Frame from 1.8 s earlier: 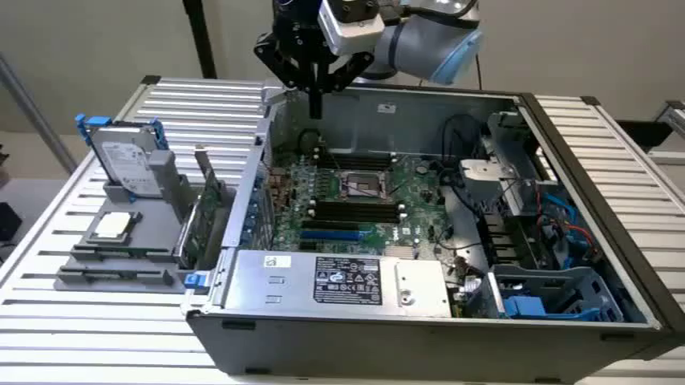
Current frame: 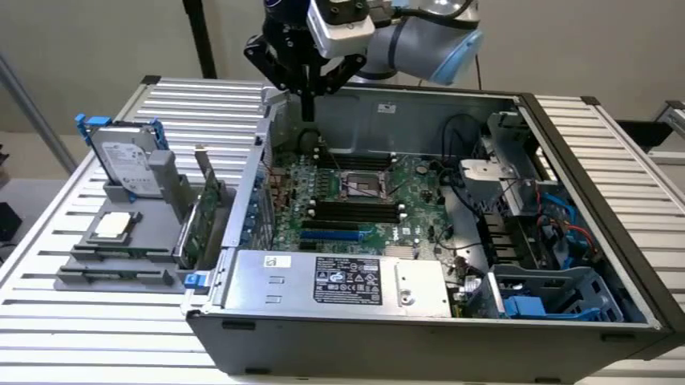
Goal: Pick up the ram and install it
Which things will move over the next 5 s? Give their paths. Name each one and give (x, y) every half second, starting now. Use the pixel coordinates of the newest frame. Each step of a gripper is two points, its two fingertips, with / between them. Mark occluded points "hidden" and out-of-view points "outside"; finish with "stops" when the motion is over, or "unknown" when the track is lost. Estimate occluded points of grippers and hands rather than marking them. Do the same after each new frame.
gripper: (312, 117)/(312, 117) (298, 121)/(298, 121) (282, 126)/(282, 126) (266, 130)/(266, 130) (247, 134)/(247, 134) (227, 138)/(227, 138) (207, 142)/(207, 142) (188, 146)/(188, 146) (169, 150)/(169, 150) (150, 153)/(150, 153) (129, 156)/(129, 156)

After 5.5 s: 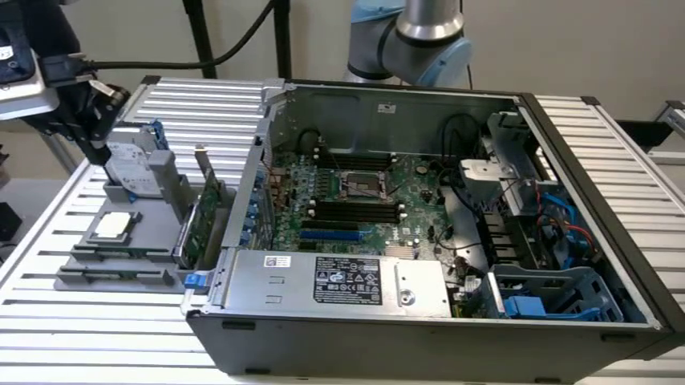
gripper: (109, 159)/(109, 159) (89, 162)/(89, 162) (81, 164)/(81, 164) stops

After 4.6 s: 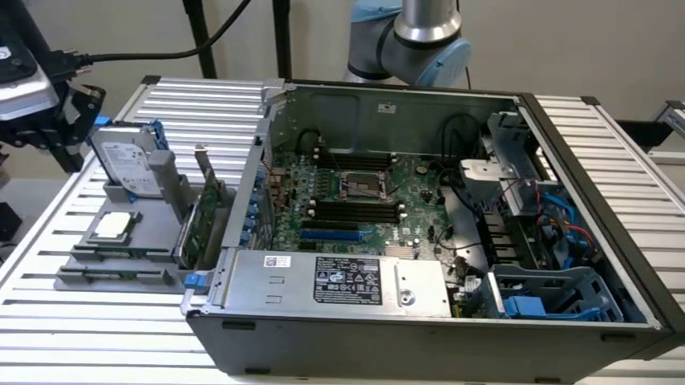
gripper: (77, 167)/(77, 167) (77, 167)/(77, 167) (77, 168)/(77, 168) (77, 169)/(77, 169) (78, 170)/(78, 170) (78, 171)/(78, 171) (78, 173)/(78, 173) (79, 174)/(79, 174) (80, 176)/(80, 176) stops

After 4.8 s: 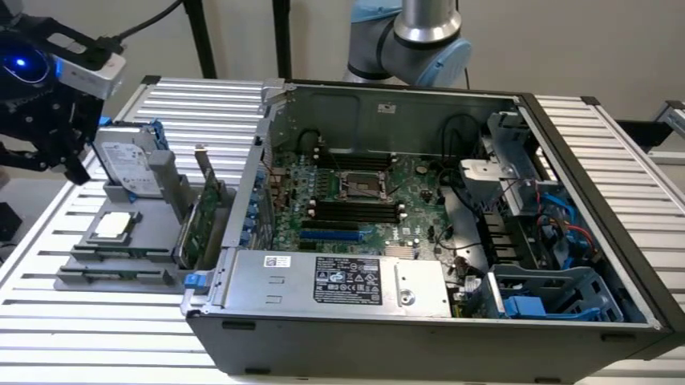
gripper: (81, 179)/(81, 179) (82, 181)/(82, 181) (82, 183)/(82, 183) (83, 185)/(83, 185) (84, 187)/(84, 187) (85, 189)/(85, 189) (84, 193)/(84, 193) (94, 170)/(56, 223) (95, 176)/(58, 229) (98, 181)/(63, 235) (101, 187)/(66, 240)

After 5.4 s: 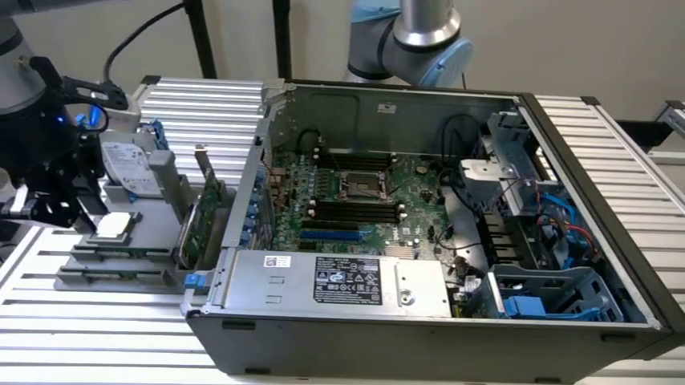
gripper: (104, 191)/(70, 244) (106, 196)/(74, 249) (109, 202)/(77, 255) (111, 208)/(80, 262) (112, 215)/(82, 269) (114, 222)/(83, 276) (115, 227)/(86, 282) (118, 232)/(89, 287) (120, 236)/(92, 291) (122, 240)/(95, 295) (124, 244)/(98, 299)

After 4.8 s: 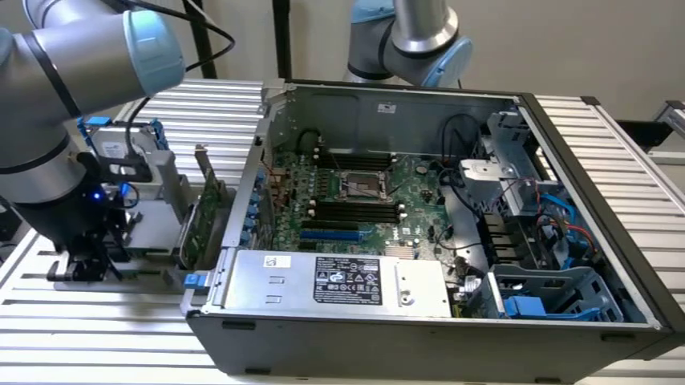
green RAM stick: (112, 274) (112, 274) (112, 274) (112, 274) (112, 274) (112, 274) (112, 274) (111, 272) (109, 270) (104, 264) (95, 257)
gripper: (123, 243)/(97, 297) (124, 246)/(99, 300) (121, 259)/(106, 290) (116, 277)/(116, 277) (116, 277)/(116, 277) (116, 277)/(116, 277) (116, 277)/(116, 277) (115, 276)/(115, 276) (113, 273)/(113, 273) (110, 268)/(110, 268) (105, 261)/(105, 261)

